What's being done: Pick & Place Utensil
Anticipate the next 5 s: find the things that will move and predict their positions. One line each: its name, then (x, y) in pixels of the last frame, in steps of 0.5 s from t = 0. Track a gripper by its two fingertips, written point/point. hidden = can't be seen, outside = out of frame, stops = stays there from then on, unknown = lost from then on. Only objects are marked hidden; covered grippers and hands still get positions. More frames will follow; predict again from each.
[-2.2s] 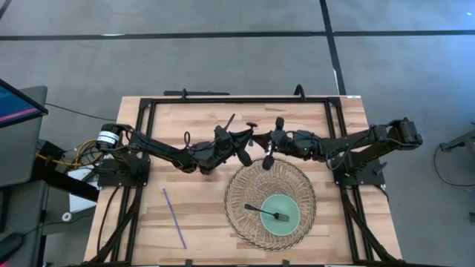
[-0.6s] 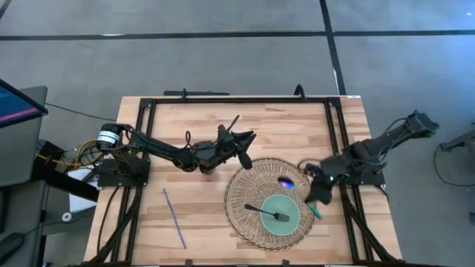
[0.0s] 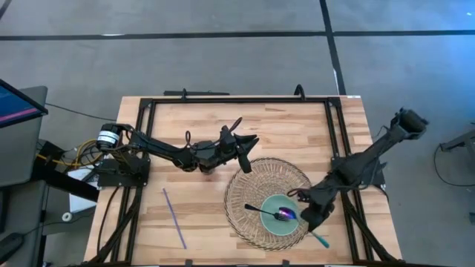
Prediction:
iridescent spoon with teal handle: (303, 226) (294, 226) (292, 223) stops
robot's left gripper: (257, 136)/(259, 139) (257, 136)/(259, 139) (257, 137)/(259, 139) (257, 137)/(259, 139) (259, 141)/(261, 144) (263, 156)/(264, 159) (267, 161)/(267, 164) (247, 155)/(248, 158) (221, 155)/(223, 158) (217, 154)/(220, 160) (212, 156)/(216, 162)
robot's right gripper: (310, 231)/(310, 231) (300, 230)/(300, 230) (299, 228)/(300, 228) (298, 225)/(299, 224) (296, 220)/(297, 219) (282, 187)/(282, 185) (275, 145)/(275, 142) (272, 139)/(273, 135) stops

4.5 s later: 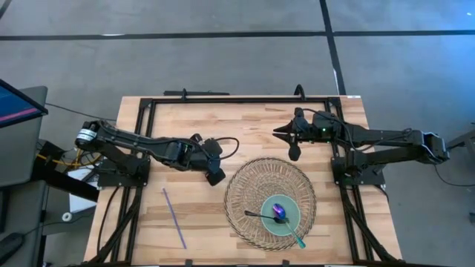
purple translucent cup: (206, 160) hidden hidden (243, 166) (244, 168) (246, 170) (240, 170) (246, 168) stops
robot's left gripper: (217, 154)/(220, 160) (212, 156)/(216, 162) (211, 160)/(212, 163) (238, 169)/(238, 170) (253, 172)/(253, 173) (249, 176)/(249, 177) (245, 176)/(246, 179) (255, 173)/(256, 178) (256, 169)/(257, 174) (224, 155)/(226, 159) (183, 195)/(186, 196)

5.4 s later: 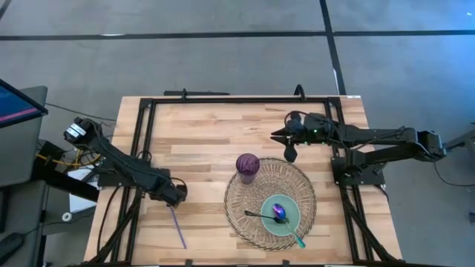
purple straw: (174, 218) (186, 214) (198, 210) (210, 205) (227, 196) (233, 185) (241, 164) (239, 160) stops
robot's left gripper: (164, 197)/(168, 197) (162, 193)/(165, 193) (177, 188)/(178, 188) (222, 189)/(222, 189) (226, 193)/(226, 193) (224, 193)/(224, 194) (245, 158)/(245, 158) (250, 150)/(250, 154) (249, 150)/(250, 158) (227, 151)/(228, 160) (210, 138)/(213, 146)

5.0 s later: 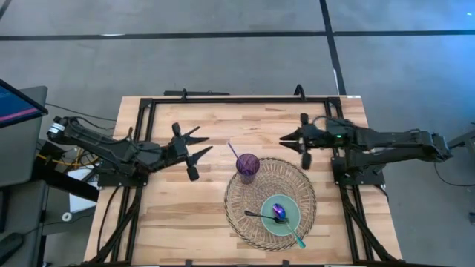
robot's left gripper: (210, 138)/(213, 146) (193, 146)/(194, 153) (185, 154)/(185, 161) (182, 152)/(183, 160) (187, 162)/(187, 169) stops
robot's right gripper: (278, 143)/(278, 140) (302, 145)/(302, 142) (299, 150)/(299, 147) (298, 151)/(298, 148) (295, 160)/(295, 156) stops

